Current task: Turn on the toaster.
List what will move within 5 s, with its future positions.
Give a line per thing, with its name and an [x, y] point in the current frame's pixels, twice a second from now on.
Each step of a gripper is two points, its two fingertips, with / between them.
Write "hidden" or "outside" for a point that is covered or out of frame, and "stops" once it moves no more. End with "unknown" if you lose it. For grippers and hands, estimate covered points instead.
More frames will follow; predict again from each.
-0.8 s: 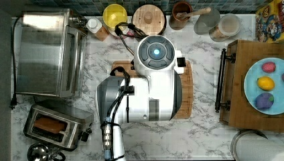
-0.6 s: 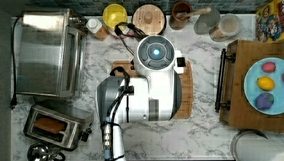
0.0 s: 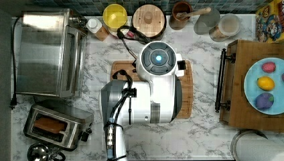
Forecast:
gripper: [151, 78]/[148, 75] [137, 92]/[133, 90] [114, 112]/[110, 111] [93, 124]/[89, 123] [96, 131]/[92, 130] [96, 137]/[92, 136] [89, 140]/[85, 139] [90, 143]/[86, 142] [90, 140]/[87, 139] [91, 139]/[87, 137] [94, 135]/[91, 134]

